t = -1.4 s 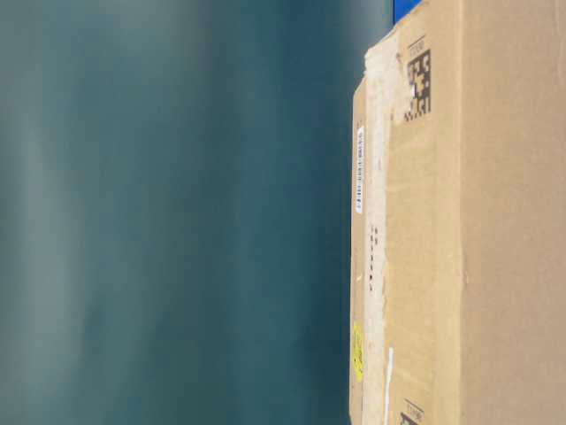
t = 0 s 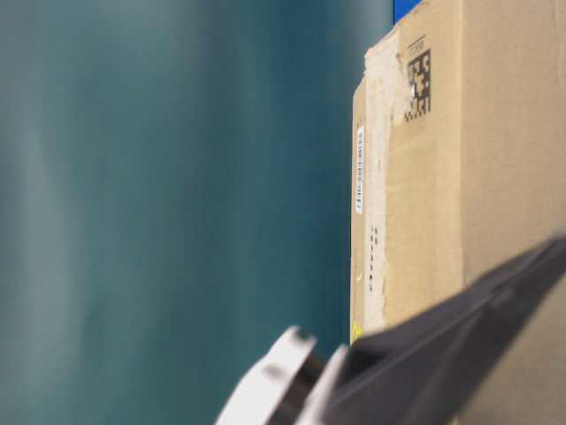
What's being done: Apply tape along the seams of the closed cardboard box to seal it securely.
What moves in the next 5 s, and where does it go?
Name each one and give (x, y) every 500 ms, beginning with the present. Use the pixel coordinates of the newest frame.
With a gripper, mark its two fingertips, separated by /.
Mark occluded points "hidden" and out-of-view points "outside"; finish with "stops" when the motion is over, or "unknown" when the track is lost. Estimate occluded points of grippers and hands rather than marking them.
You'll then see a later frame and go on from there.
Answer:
brown tape strip: hidden hidden hidden hidden hidden hidden (325, 170) (349, 213) (368, 246) (369, 251) (371, 256)
left gripper: (562, 233)/(564, 242) outside outside outside outside outside (276, 211)/(288, 221) (322, 256)/(331, 271) (359, 292)/(365, 311) (366, 297)/(371, 317) (372, 303)/(378, 323)

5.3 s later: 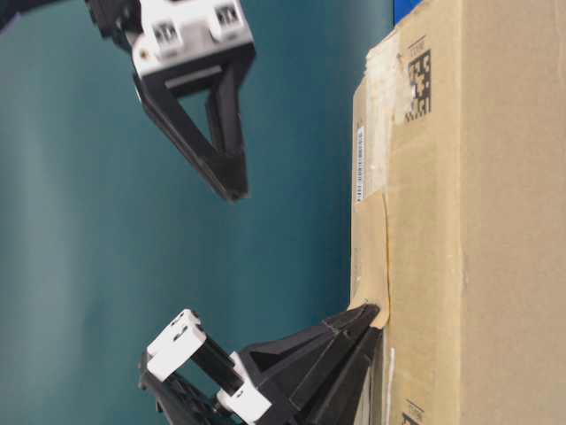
brown tape strip: (371, 259) (373, 259) (374, 259) (377, 259) (376, 261) (375, 263) (378, 264) (381, 265) (380, 265) (376, 265) (375, 265)
left gripper: (376, 305)/(381, 327) (377, 305)/(382, 327) (379, 305)/(384, 327) (381, 305)/(386, 328) (362, 289)/(385, 327) (325, 256)/(382, 325) (336, 267)/(385, 332) (334, 280)/(382, 340) (261, 294)/(312, 343) (173, 314)/(187, 318) (285, 265)/(296, 271)
right gripper: (241, 197)/(231, 200) (322, 222)/(306, 224) (375, 239)/(356, 240) (384, 243)/(365, 243) (384, 243)/(365, 243) (384, 243)/(365, 243) (387, 241)/(368, 242) (389, 236)/(371, 238) (365, 217)/(348, 220) (261, 225)/(253, 228) (322, 280)/(313, 281)

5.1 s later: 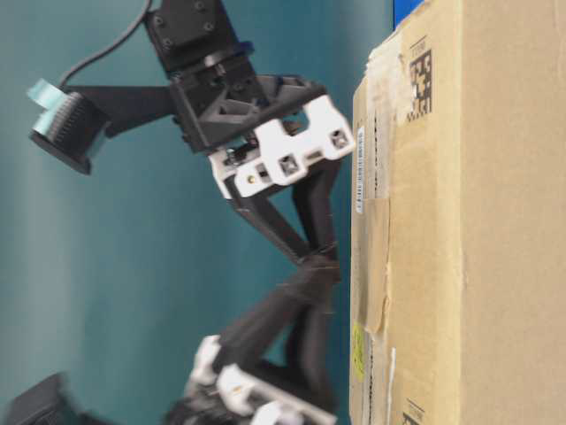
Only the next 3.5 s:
brown tape strip: (375, 265) (384, 265) (382, 265) (382, 265) (388, 264) (395, 264) stops
left gripper: (322, 258)/(333, 264) (371, 260)/(381, 265) (350, 282)/(361, 288) (340, 296)/(351, 302) (369, 280)/(381, 287) (392, 275)/(405, 281) (391, 301)/(403, 307) (386, 316)/(399, 323)
right gripper: (335, 282)/(325, 282) (378, 265)/(369, 265) (360, 225)/(350, 227) (350, 203)/(341, 206) (373, 242)/(364, 243) (395, 264)/(386, 264) (404, 226)/(394, 227) (405, 196)/(394, 197)

